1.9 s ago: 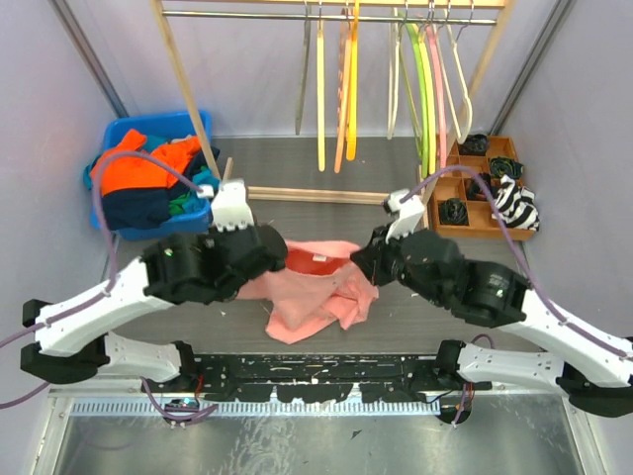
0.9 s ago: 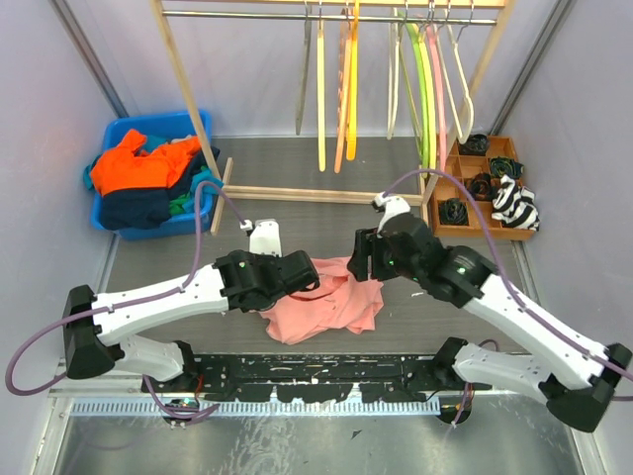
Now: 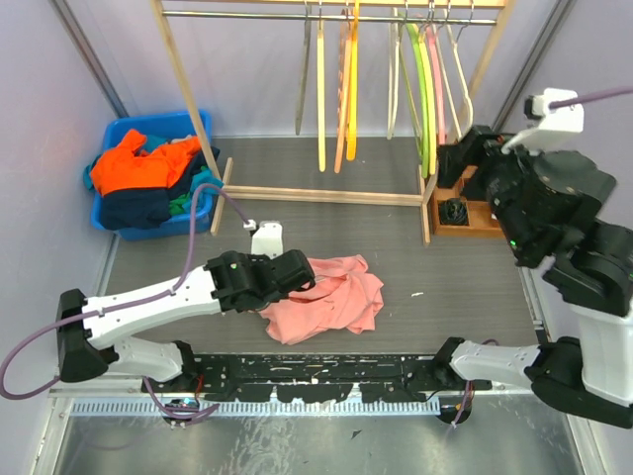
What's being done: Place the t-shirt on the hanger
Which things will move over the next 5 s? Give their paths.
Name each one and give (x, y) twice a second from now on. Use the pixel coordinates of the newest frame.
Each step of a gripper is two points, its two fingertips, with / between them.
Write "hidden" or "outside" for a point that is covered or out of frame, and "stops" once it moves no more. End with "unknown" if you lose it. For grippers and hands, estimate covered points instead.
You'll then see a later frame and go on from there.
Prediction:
cream hanger: (456, 79) (456, 79) (456, 79) (456, 78) (459, 75) (462, 73) (464, 71) (469, 76) (468, 90) (460, 145) (438, 222)
robot's left gripper: (273, 285)/(273, 285) (273, 291)/(273, 291) (275, 293)/(275, 293) (275, 292)/(275, 292) (274, 293)/(274, 293) (269, 294)/(269, 294) (268, 295)/(268, 295) stops
robot's right gripper: (436, 145)/(477, 148) (424, 96)/(465, 100) (466, 82)/(504, 91) (457, 84)/(488, 90) (453, 87)/(469, 90) (460, 85)/(466, 86) (462, 80)/(467, 81) (466, 86)/(470, 86) (471, 99)/(475, 100) (466, 166)/(470, 167) (447, 241)/(450, 241)

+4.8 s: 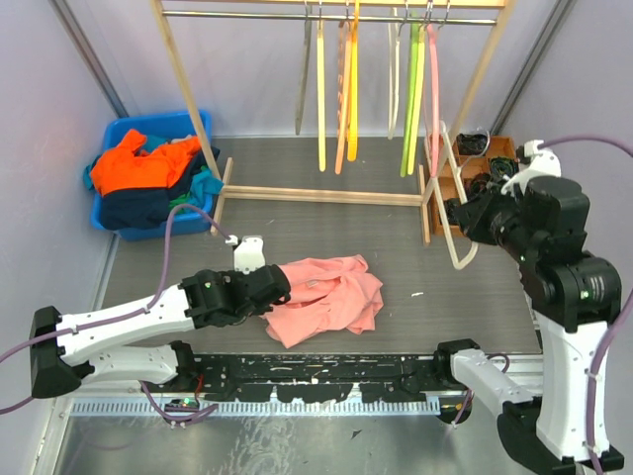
pink t-shirt: (322, 299) (322, 299) (322, 299) (320, 299) (314, 298) (311, 297) (310, 296) (309, 296) stops
cream hanger: (454, 195) (414, 262) (381, 314) (378, 307) (372, 297) (356, 292) (351, 295) (360, 302) (351, 302) (342, 298) (334, 291)
robot's left gripper: (263, 297)/(263, 297) (264, 296)/(264, 296) (262, 290)/(262, 290) (262, 285)/(262, 285) (263, 276)/(263, 276) (265, 276)/(265, 276) (262, 277)/(262, 277) (263, 273)/(263, 273) (263, 270)/(263, 270) stops
robot's right gripper: (458, 210)/(462, 211) (425, 295)/(428, 295) (404, 330)/(406, 330) (398, 316)/(400, 316) (392, 305)/(395, 304) (375, 293)/(377, 292) (366, 299)/(368, 298) (380, 312)/(382, 310) (373, 313)/(375, 311) (364, 299)/(366, 297) (357, 298)/(358, 297)

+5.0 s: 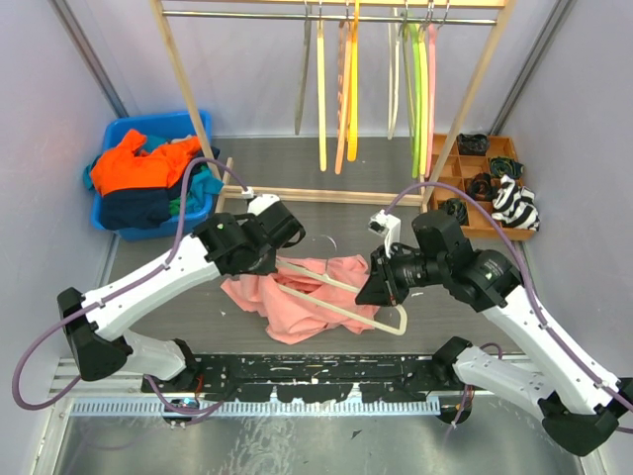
pink t-shirt: (305, 295) (299, 291) (294, 287) (289, 283) (296, 288) stops
cream hanger: (334, 292) (330, 286) (326, 280) (323, 275) (335, 288) (335, 303) (325, 295) (316, 284) (308, 275) (303, 276) (303, 280)
robot's left gripper: (262, 265)/(262, 265) (261, 259)/(261, 259) (267, 246)/(267, 246) (267, 242)/(267, 242) (256, 250)/(256, 250) (261, 262)/(261, 262) (269, 254)/(269, 254) (276, 253)/(276, 253) (288, 258)/(288, 258) (288, 274)/(299, 277) (274, 264)/(298, 272)
robot's right gripper: (357, 300)/(358, 299) (361, 306)/(362, 305) (357, 287)/(359, 285) (347, 287)/(349, 285) (363, 299)/(365, 297) (363, 319)/(364, 317) (348, 306)/(350, 305) (347, 281)/(349, 279) (333, 284)/(335, 283) (327, 287)/(328, 285) (323, 292)/(324, 290)

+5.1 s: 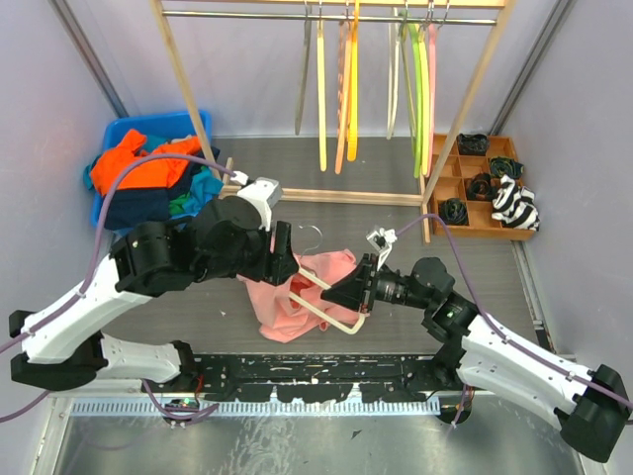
pink t-shirt: (298, 288) (298, 289) (297, 288) (297, 289) (295, 289) (294, 289) (294, 289) (294, 289) (293, 289) (290, 288) (284, 286)
cream hanger: (301, 281) (295, 286) (290, 288) (289, 289) (286, 290) (282, 287) (280, 282) (282, 281) (281, 280) (276, 276) (270, 266)
robot's left gripper: (273, 257)/(297, 266) (274, 254)/(299, 265) (277, 257)/(300, 268) (285, 266)/(291, 269) (284, 267)/(287, 268) (271, 265)/(274, 266) (273, 260)/(276, 261) (276, 258)/(279, 259) (279, 259)/(282, 260) (272, 253)/(274, 254) (264, 241)/(267, 241)
robot's right gripper: (322, 294)/(322, 292) (315, 300)/(316, 298) (310, 301)/(311, 299) (309, 300)/(310, 299) (308, 297)/(310, 293) (331, 270)/(349, 264) (319, 289)/(339, 288) (303, 294)/(322, 293) (313, 289)/(326, 290) (335, 276)/(336, 276) (341, 291)/(341, 291)

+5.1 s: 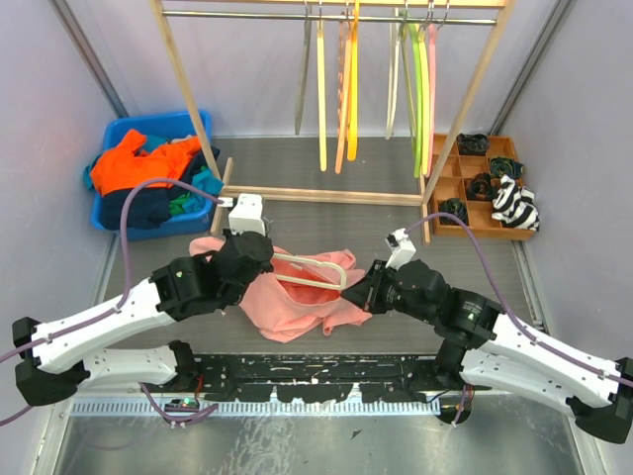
pink t-shirt: (283, 285) (290, 286) (293, 285) (291, 282) (289, 284) (288, 286) (288, 287) (289, 289) (295, 295) (305, 305) (310, 320)
cream hanger: (269, 263) (271, 263) (275, 260) (273, 257) (269, 263) (268, 267) (267, 270) (270, 273) (278, 279) (293, 293) (306, 319)
robot's left gripper: (264, 239)/(267, 239) (264, 238)/(267, 238) (268, 233)/(270, 233) (268, 230)/(270, 230) (262, 238)/(265, 238) (260, 243)/(263, 244) (262, 245)/(265, 246) (266, 247)/(269, 248) (256, 247)/(274, 250) (241, 262)/(264, 267) (228, 260)/(254, 265)
robot's right gripper: (344, 293)/(344, 293) (353, 283)/(353, 283) (334, 260)/(335, 260) (307, 269)/(310, 268) (301, 274)/(312, 269) (328, 275)/(347, 262) (310, 285)/(327, 269) (304, 287)/(310, 280) (313, 290)/(315, 288) (322, 286)/(324, 284) (338, 308)/(340, 306)

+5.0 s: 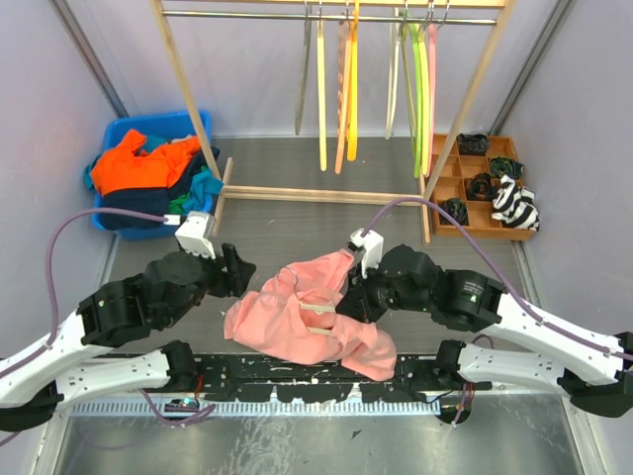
pink t-shirt: (310, 320) (319, 313) (329, 305) (333, 306) (330, 304) (325, 304) (323, 304) (322, 307) (309, 308) (302, 307) (296, 305)
cream hanger: (306, 319) (311, 299) (318, 277) (321, 277) (320, 277) (312, 279) (307, 277) (303, 275) (289, 272) (282, 272) (274, 271)
robot's left gripper: (228, 260)/(254, 265) (208, 276)/(233, 277) (220, 278)/(246, 281) (242, 270)/(258, 273) (239, 252)/(239, 252) (220, 243)/(220, 243) (208, 242)/(208, 242) (181, 254)/(211, 249) (203, 239)/(229, 240) (231, 243)/(254, 246) (248, 238)/(271, 241)
robot's right gripper: (338, 308)/(340, 306) (349, 288)/(351, 286) (358, 272)/(361, 270) (363, 275)/(365, 272) (363, 279)/(365, 276) (359, 283)/(361, 280) (360, 283)/(362, 281) (353, 279)/(355, 276) (330, 273)/(332, 271) (308, 268)/(311, 265) (305, 267)/(307, 265)

